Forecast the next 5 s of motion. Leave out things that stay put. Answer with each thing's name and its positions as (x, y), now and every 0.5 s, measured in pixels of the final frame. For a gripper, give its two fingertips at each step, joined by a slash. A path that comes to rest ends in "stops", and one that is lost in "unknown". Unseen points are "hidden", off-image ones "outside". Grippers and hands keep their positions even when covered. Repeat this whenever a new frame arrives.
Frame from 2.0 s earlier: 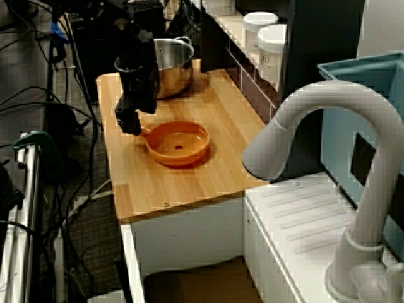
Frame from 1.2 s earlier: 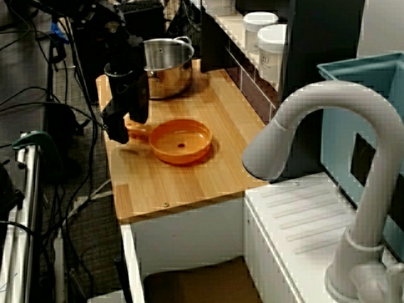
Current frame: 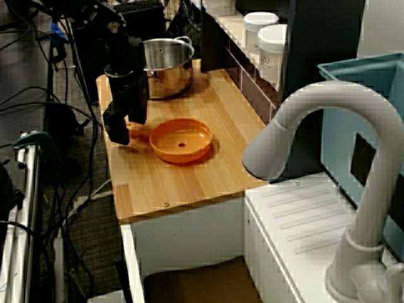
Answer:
orange toy frying pan: (175, 140) (175, 140) (172, 140) (169, 119) (166, 97) (158, 76) (145, 52) (138, 50) (135, 49) (135, 51) (136, 55)
black robot gripper: (122, 144)/(139, 124) (127, 142)/(139, 128) (126, 141)/(134, 129) (120, 122)/(129, 109) (117, 100)/(126, 88) (111, 78)/(119, 68) (102, 53)/(110, 45) (95, 47)/(104, 41) (91, 42)/(100, 38) stops

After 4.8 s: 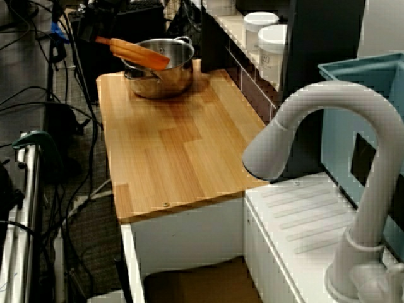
orange toy frying pan: (136, 54) (135, 56) (134, 58) (135, 58) (138, 57) (153, 44) (158, 51) (153, 53) (146, 46) (145, 34) (146, 25)
black robot gripper: (92, 40)/(100, 37) (90, 40)/(99, 36) (91, 40)/(101, 36) (93, 41)/(103, 35) (96, 42)/(105, 34) (103, 34)/(113, 24) (101, 48)/(111, 34) (93, 58)/(101, 41) (87, 59)/(93, 40) (87, 47)/(93, 31) (89, 32)/(97, 19)

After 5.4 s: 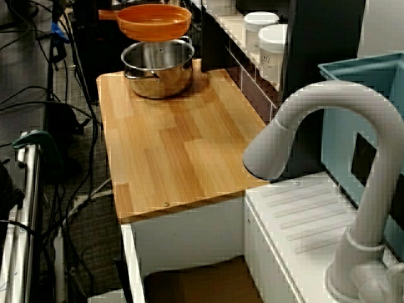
orange toy frying pan: (150, 22) (149, 9) (153, 5) (161, 23) (163, 54) (163, 92) (170, 136) (174, 139) stops
black robot gripper: (93, 21)/(103, 11) (91, 11)/(100, 1) (94, 7)/(104, 0) (102, 23)/(112, 15) (105, 51)/(117, 39) (109, 89)/(120, 75) (120, 133)/(131, 119) (126, 139)/(137, 125) (132, 129)/(142, 112) (138, 118)/(148, 98) (147, 116)/(156, 94)

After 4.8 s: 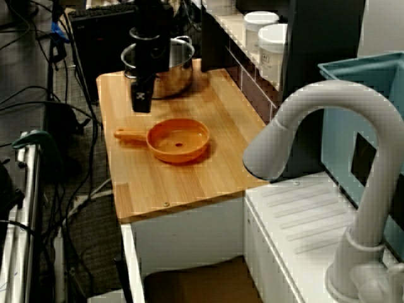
orange toy frying pan: (172, 140) (172, 140) (172, 140) (169, 139) (159, 133) (144, 117) (136, 95) (136, 72) (139, 49) (141, 32) (143, 20)
black robot gripper: (142, 112)/(151, 90) (155, 121)/(162, 100) (168, 131)/(172, 109) (171, 134)/(174, 116) (163, 126)/(165, 112) (149, 108)/(151, 95) (141, 88)/(144, 75) (143, 66)/(145, 54) (145, 44)/(147, 32) (147, 28)/(149, 17) (149, 16)/(151, 5)

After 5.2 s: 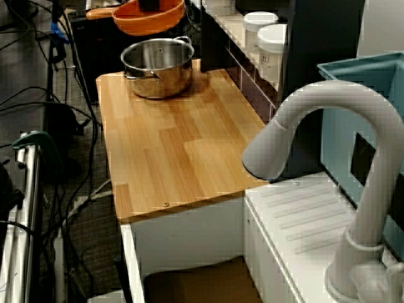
orange toy frying pan: (144, 15) (147, 39) (150, 63) (152, 85) (153, 104) (157, 119) (164, 133) (169, 142) stops
black robot gripper: (150, 11)/(152, 1) (152, 33)/(155, 22) (155, 55)/(157, 43) (161, 75)/(166, 64) (170, 93)/(179, 85) (178, 111)/(186, 102) (180, 124)/(191, 115) (178, 135)/(196, 122) (158, 128)/(183, 113) (137, 134)/(163, 118) (128, 148)/(153, 129)

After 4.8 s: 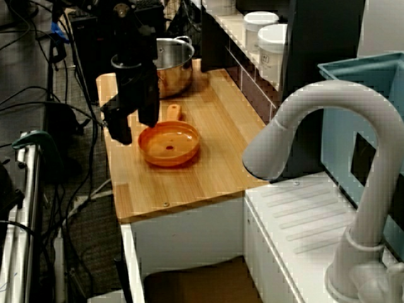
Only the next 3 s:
orange toy frying pan: (169, 141) (169, 141) (169, 141) (169, 141) (166, 138) (159, 125) (153, 92)
black robot gripper: (124, 144)/(150, 126) (134, 156)/(158, 135) (150, 172)/(170, 148) (151, 175)/(168, 154) (150, 168)/(159, 153) (144, 150)/(152, 136) (137, 114)/(145, 100)

